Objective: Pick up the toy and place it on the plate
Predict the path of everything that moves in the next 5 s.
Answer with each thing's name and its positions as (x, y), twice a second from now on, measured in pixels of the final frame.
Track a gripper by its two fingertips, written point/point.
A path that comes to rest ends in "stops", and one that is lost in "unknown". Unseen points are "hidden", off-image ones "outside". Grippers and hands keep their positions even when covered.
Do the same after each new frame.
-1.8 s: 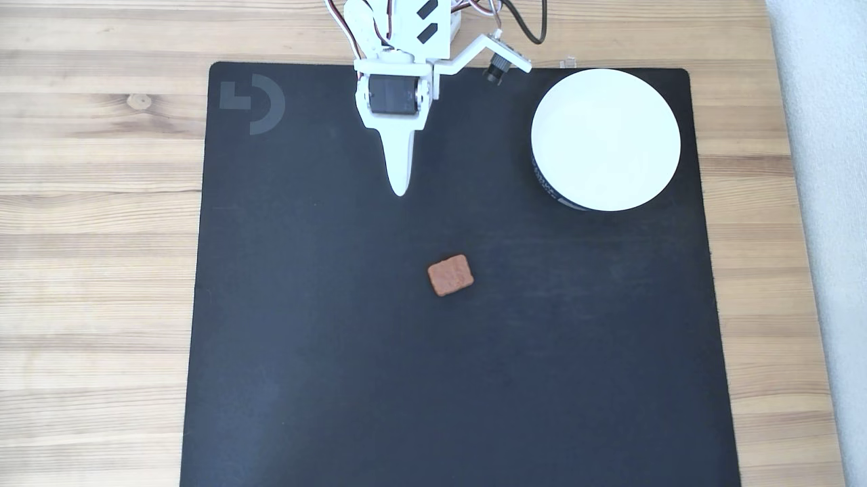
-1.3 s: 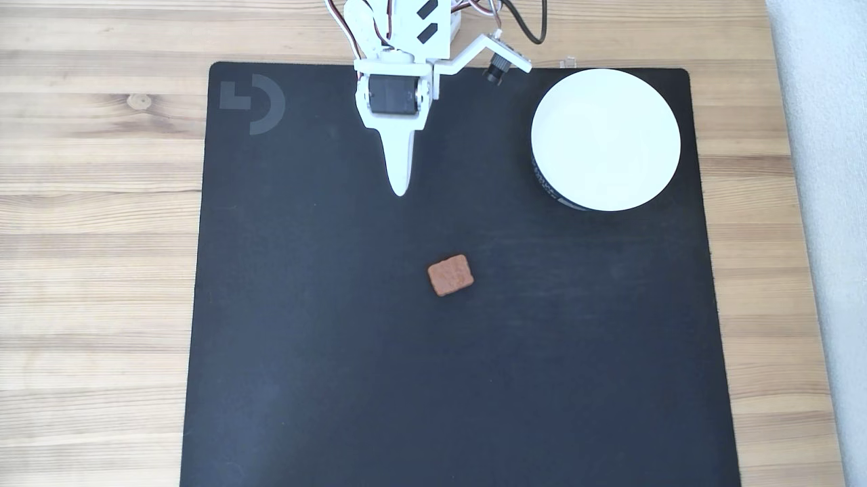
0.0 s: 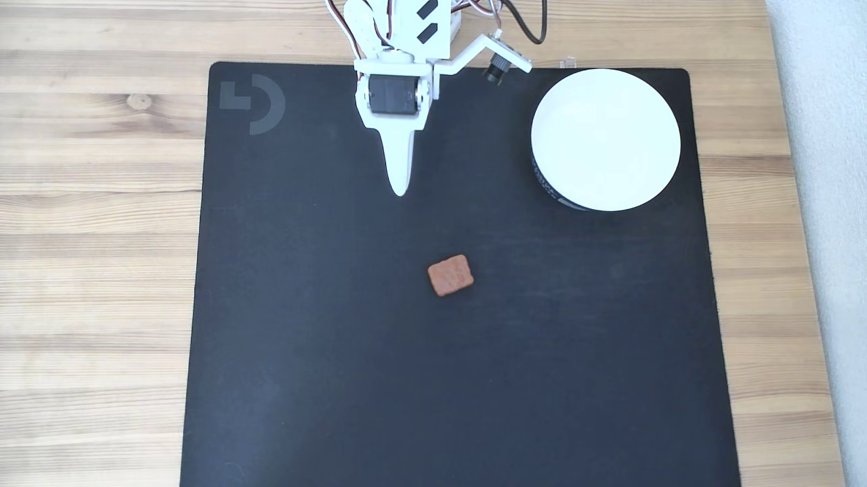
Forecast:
gripper: (401, 195)/(401, 195) (401, 195)/(401, 195) (401, 195)/(401, 195) (401, 195)/(401, 195) (400, 192)/(400, 192) (419, 185)/(419, 185) (444, 264)/(444, 264) (449, 306)/(449, 306) (444, 282)/(444, 282) stops

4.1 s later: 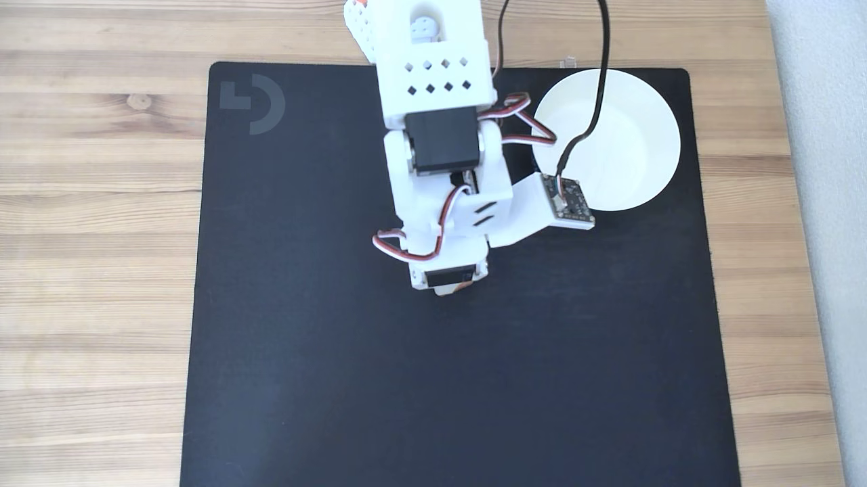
gripper: (444, 282)/(444, 282) (447, 282)/(447, 282) (448, 279)/(448, 279) (448, 277)/(447, 314) (450, 245)/(458, 281) (445, 250)/(452, 286) (440, 249)/(446, 285) (444, 256)/(450, 292) stops

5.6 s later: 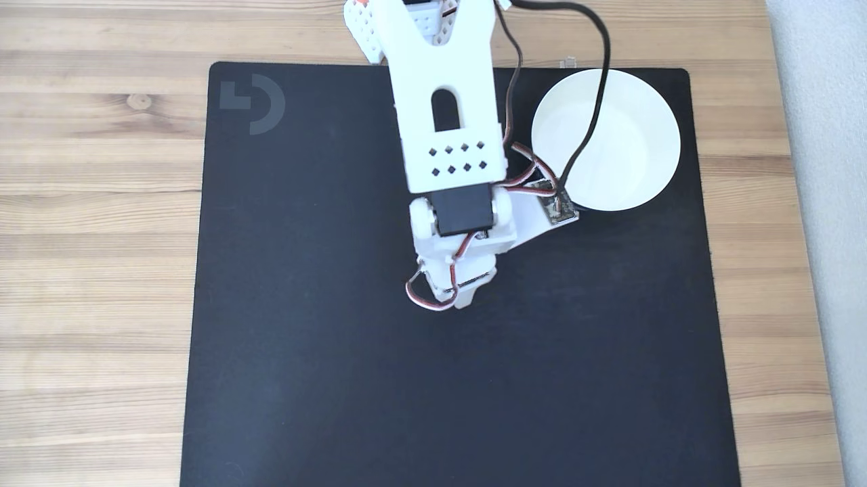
brown biscuit toy: hidden (482, 273) (590, 242) (602, 178) (584, 108) (596, 140) (607, 172) stops
gripper: (444, 257)/(453, 283) (460, 269)/(464, 280) (595, 253)/(603, 264) (689, 117)/(698, 121) (594, 106)/(598, 111) (591, 114)/(595, 121) (591, 116)/(598, 128) (591, 129)/(591, 130) (406, 174)/(405, 174) (401, 209)/(401, 209) (393, 195)/(393, 195)

